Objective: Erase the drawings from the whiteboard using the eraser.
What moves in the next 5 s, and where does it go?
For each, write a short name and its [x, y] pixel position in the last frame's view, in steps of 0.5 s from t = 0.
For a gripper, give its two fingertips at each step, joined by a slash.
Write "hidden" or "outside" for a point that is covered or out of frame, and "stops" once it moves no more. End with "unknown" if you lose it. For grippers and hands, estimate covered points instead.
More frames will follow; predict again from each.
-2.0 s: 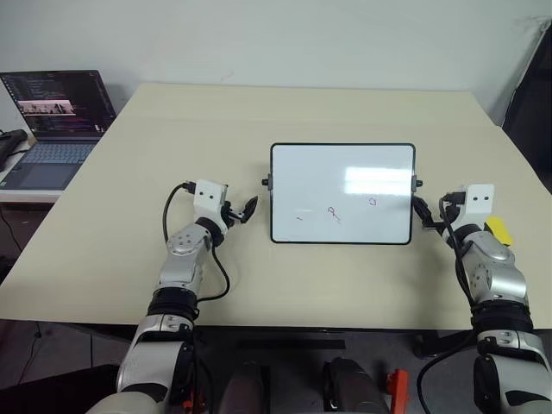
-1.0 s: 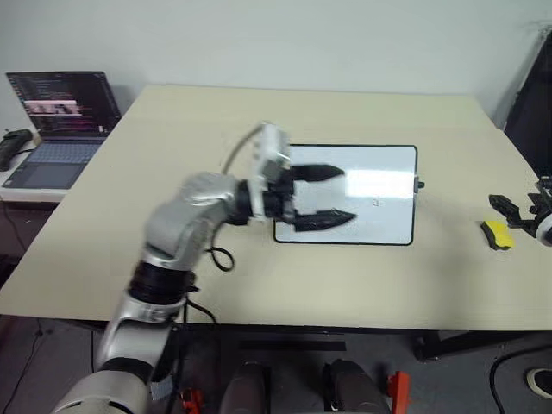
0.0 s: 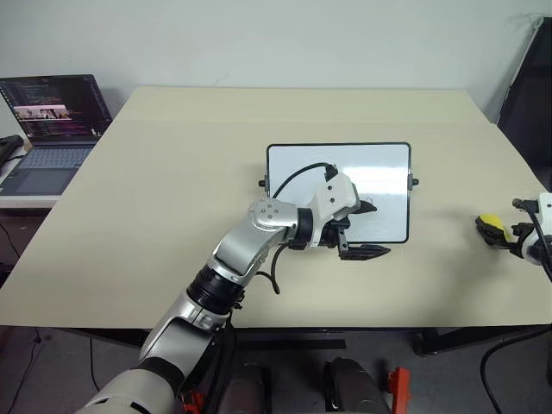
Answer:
yellow and black eraser: [492, 229] [489, 229] [484, 208] [318, 157] [310, 204] [298, 236] [334, 204] [421, 213] [426, 210] [389, 188] [348, 207]
left gripper: [391, 250]/[377, 209] [387, 253]/[374, 211] [369, 246]/[356, 206] [264, 241]/[248, 207] [268, 249]/[250, 215] [267, 248]/[249, 213] [266, 228]/[247, 191] [264, 223]/[248, 187] [265, 226]/[249, 190] [267, 230]/[253, 194] [270, 238]/[255, 203]
right gripper: [476, 222]/[512, 225] [474, 219]/[498, 223] [470, 198]/[493, 204] [310, 166]/[323, 149] [306, 210]/[314, 195] [293, 243]/[299, 228] [326, 213]/[336, 195] [410, 223]/[423, 205] [415, 219]/[429, 203] [379, 198]/[392, 180] [341, 215]/[350, 199]

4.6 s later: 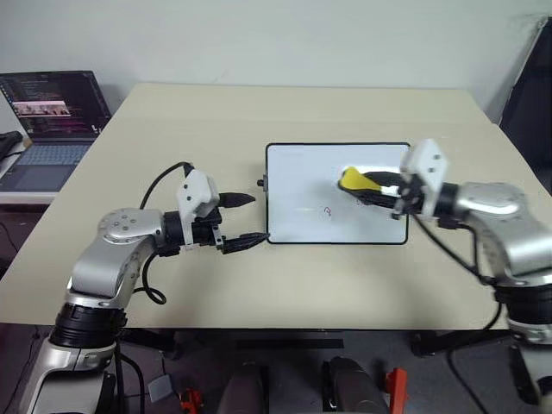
yellow and black eraser: [359, 182] [345, 213] [340, 238] [379, 232] [453, 215] [456, 198] [402, 170] [376, 197] [366, 220] [414, 222] [469, 220]
left gripper: [270, 235]/[256, 199] [269, 239]/[255, 204] [269, 241]/[255, 206] [269, 232]/[255, 196] [263, 222]/[248, 186] [262, 216]/[247, 181] [267, 216]/[252, 180] [268, 217]/[253, 181] [269, 217]/[253, 182] [280, 225]/[266, 189] [295, 235]/[283, 197]
right gripper: [350, 191]/[362, 175] [339, 221]/[347, 205] [334, 245]/[340, 229] [371, 242]/[379, 224] [442, 225]/[455, 208] [446, 208]/[460, 191] [393, 179]/[407, 163] [367, 204]/[379, 190] [356, 227]/[367, 213] [405, 227]/[419, 216] [460, 220]/[478, 215]

